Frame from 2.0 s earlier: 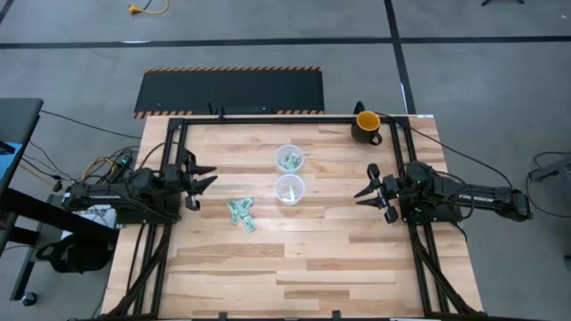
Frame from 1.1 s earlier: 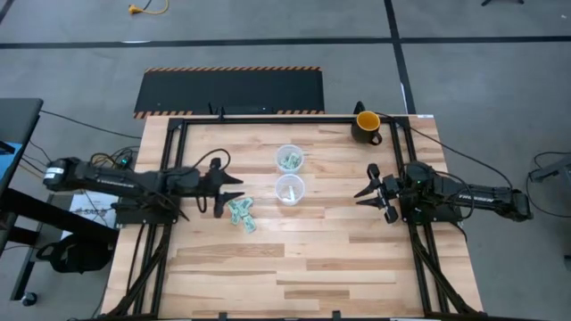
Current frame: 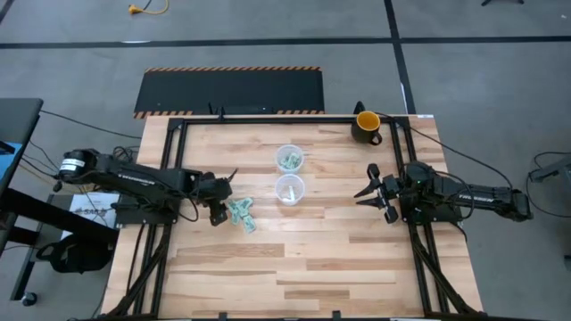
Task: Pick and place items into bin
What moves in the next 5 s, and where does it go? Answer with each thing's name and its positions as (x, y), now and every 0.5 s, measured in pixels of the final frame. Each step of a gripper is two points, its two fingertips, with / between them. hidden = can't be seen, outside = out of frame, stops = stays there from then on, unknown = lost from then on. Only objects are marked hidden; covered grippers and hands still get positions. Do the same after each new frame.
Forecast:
small green packet: (233, 206) (233, 206) (233, 206) (233, 206) (234, 206) (237, 206) (237, 205) (239, 204) (245, 201) (261, 189) (276, 185)
robot's left gripper: (227, 200)/(229, 210) (229, 198)/(232, 208) (230, 197)/(233, 207) (231, 196)/(233, 206) (231, 197)/(233, 207) (235, 199)/(237, 209) (235, 200)/(236, 207) (235, 198)/(235, 198) (236, 186)/(236, 186) (263, 176)/(263, 176) (279, 180)/(279, 180)

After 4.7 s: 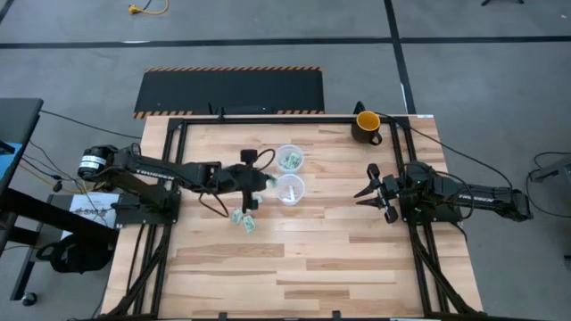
small green packet: (270, 182) (280, 187) (288, 192) stops
robot's left gripper: (272, 177)/(272, 177) (280, 178)/(280, 178) (287, 185)/(287, 185) (287, 178)/(287, 182) (273, 180)/(272, 188) (264, 193)/(263, 200) (260, 194)/(260, 203) (257, 195)/(258, 206) stops

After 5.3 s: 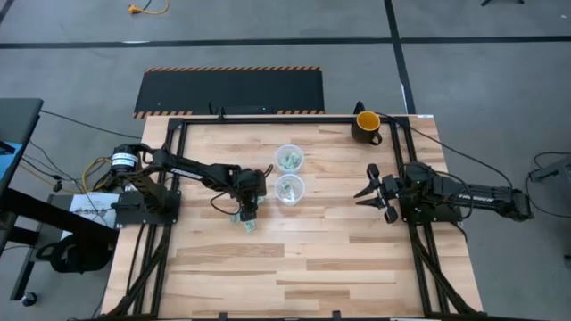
small green packet: (257, 200) (257, 200) (258, 199) hidden hidden hidden hidden hidden (288, 193) stops
robot's left gripper: (259, 197)/(260, 208) (260, 201)/(260, 205) (260, 201)/(260, 201) (258, 194)/(258, 194) (261, 180)/(261, 180) (284, 183)/(284, 183) (288, 187)/(288, 187) (290, 189)/(289, 191) (289, 184)/(287, 191) (260, 195)/(258, 202) (257, 203)/(256, 210)

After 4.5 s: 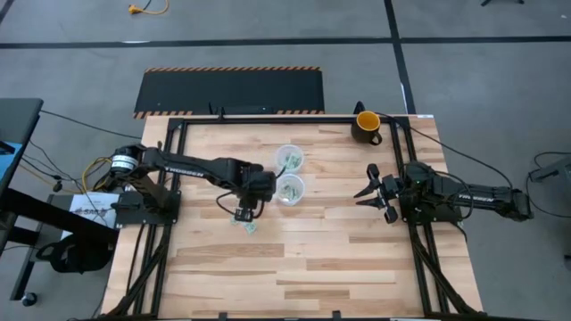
robot's left gripper: (259, 196)/(257, 203) (256, 204)/(255, 210) (251, 204)/(249, 214) (247, 210)/(245, 220) (252, 202)/(250, 212) (253, 199)/(251, 209) (252, 199)/(250, 210) (252, 203)/(251, 213) (253, 204)/(252, 211) (255, 206)/(254, 209) (257, 198)/(256, 198)

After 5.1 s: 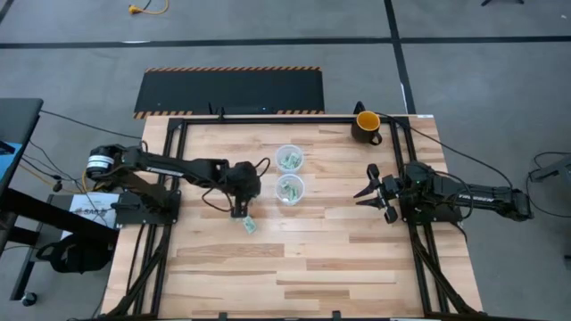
small green packet: (252, 198) (273, 185) (283, 185) (288, 186) (290, 190) stops
robot's left gripper: (257, 196)/(257, 196) (274, 177)/(274, 178) (284, 178)/(283, 179) (284, 180)/(283, 181) (290, 181)/(289, 186) (283, 176)/(282, 183) (253, 191)/(252, 198) (242, 205)/(242, 211) (236, 214)/(236, 220) (237, 218)/(237, 224) (236, 219)/(236, 225)

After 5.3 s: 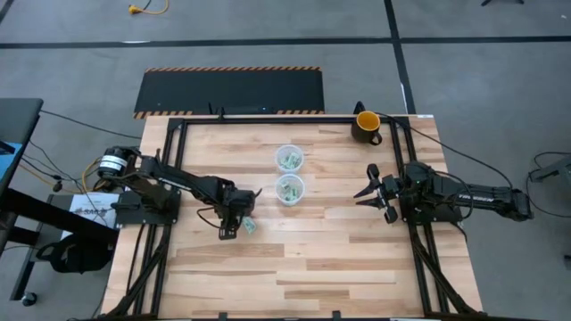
small green packet: hidden hidden (242, 219) (243, 220) (243, 220) (244, 220) (244, 219) (253, 212) (264, 206) (275, 200) (284, 195)
robot's left gripper: (237, 222)/(237, 228) (238, 223)/(237, 228) (238, 223)/(237, 228) (240, 216)/(239, 224) (237, 211)/(237, 220) (236, 212)/(236, 215) (239, 210)/(239, 210) (256, 191)/(256, 191) (279, 193)/(279, 193) (288, 189)/(288, 190) (287, 187)/(287, 192)

